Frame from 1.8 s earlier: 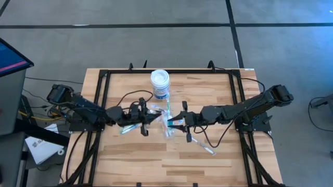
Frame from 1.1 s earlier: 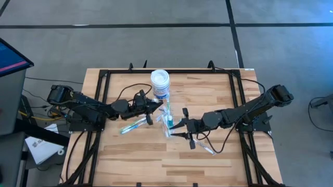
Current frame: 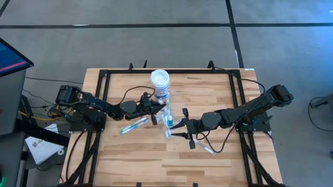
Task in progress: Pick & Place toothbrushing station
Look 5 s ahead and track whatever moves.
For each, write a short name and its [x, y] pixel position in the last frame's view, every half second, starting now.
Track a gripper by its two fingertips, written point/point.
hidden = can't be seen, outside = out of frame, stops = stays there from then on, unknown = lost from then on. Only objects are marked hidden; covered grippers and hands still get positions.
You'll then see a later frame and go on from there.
robot's left gripper: [166, 103]/[166, 103] [166, 103]/[166, 103] [166, 103]/[167, 105] [166, 102]/[167, 106] [165, 100]/[166, 102] [165, 97]/[165, 98] [165, 97]/[165, 97] [165, 98]/[165, 98] [163, 99]/[163, 99] [153, 107]/[153, 108] [143, 120]/[143, 121]

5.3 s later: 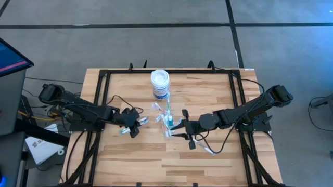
wrapped blue toothbrush: [134, 127] [134, 127] [134, 127] [134, 127] [135, 128] [137, 128] [143, 129] [149, 129] [154, 129] [161, 128] [165, 128]
robot's left gripper: [140, 123]/[141, 125] [138, 124]/[140, 127] [139, 121]/[140, 124] [138, 124]/[140, 126] [138, 126]/[139, 127] [140, 125]/[140, 125] [147, 127]/[147, 127] [151, 126]/[151, 126] [156, 126]/[156, 126] [164, 127]/[164, 127] [167, 127]/[167, 127]
robot's right gripper: [172, 135]/[171, 131] [172, 135]/[171, 131] [172, 135]/[171, 131] [172, 135]/[171, 131] [172, 135]/[171, 131] [172, 135]/[171, 131] [172, 135]/[171, 131] [171, 135]/[170, 130] [168, 129]/[168, 125] stops

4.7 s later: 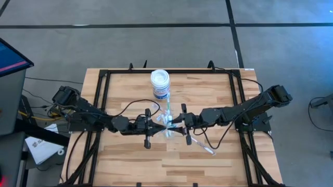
wrapped blue toothbrush: [164, 128] [165, 128] [166, 128] [169, 126] [173, 124] [173, 126] [172, 128] stops
robot's left gripper: [166, 127]/[166, 127] [167, 127]/[167, 127] [167, 127]/[167, 127] [167, 124]/[167, 128] [159, 123]/[159, 128] stops
robot's right gripper: [167, 128]/[167, 124] [167, 127]/[167, 126] [167, 128]/[167, 128] [168, 128]/[168, 128] [174, 122]/[174, 122] [173, 123]/[173, 123] [172, 128]/[172, 128] [170, 129]/[170, 129] [169, 132]/[169, 132] [169, 132]/[169, 131] [169, 131]/[169, 129]

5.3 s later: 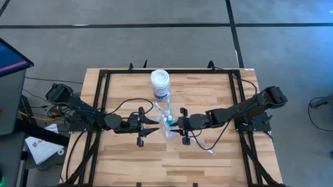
wrapped purple toothbrush: [202, 145] [202, 145] [202, 145] [202, 145] [201, 145] [201, 145] [200, 145] [200, 144] [199, 142] [195, 140] [187, 138]
robot's right gripper: [170, 130]/[170, 127] [180, 132]/[179, 128] [192, 139]/[193, 135] [195, 141]/[196, 138] [195, 141]/[196, 138] [194, 142]/[194, 139] [194, 142]/[194, 139] [193, 141]/[194, 139] [192, 141]/[192, 141] [188, 140]/[188, 140] [183, 138]/[183, 138]

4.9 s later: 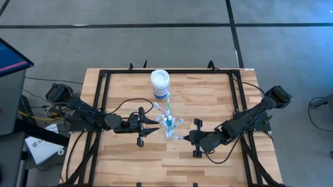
wrapped purple toothbrush: [189, 139] [181, 137] [176, 132] [172, 127] [170, 124] [170, 124] [170, 125] [170, 125] [169, 125] [169, 126] [167, 127]
robot's left gripper: [159, 123]/[160, 128] [160, 125]/[159, 130] [159, 125]/[159, 129] [160, 123]/[160, 127] [163, 120]/[162, 124] [170, 121]/[170, 126] [170, 121]/[170, 126] [169, 122]/[169, 127] [169, 124]/[169, 125] stops
robot's right gripper: [184, 138]/[184, 138] [177, 136]/[177, 136] [170, 132]/[170, 132] [166, 126]/[166, 126] [165, 123]/[165, 123] [166, 123]/[166, 123] [166, 125]/[166, 125] [166, 125]/[166, 125] [166, 125]/[166, 125] [166, 125]/[166, 125] [168, 125]/[168, 122]

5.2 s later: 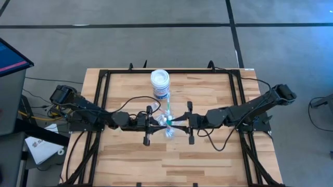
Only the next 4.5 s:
robot's left gripper: [167, 125]/[167, 126] [167, 126]/[167, 126] [167, 127]/[167, 128] [168, 127]/[168, 128] [168, 128]/[168, 128] [169, 128]/[169, 129] [169, 128]/[169, 129] [170, 129]/[170, 130] stops
robot's right gripper: [170, 126]/[170, 121] [177, 129]/[176, 124] stops

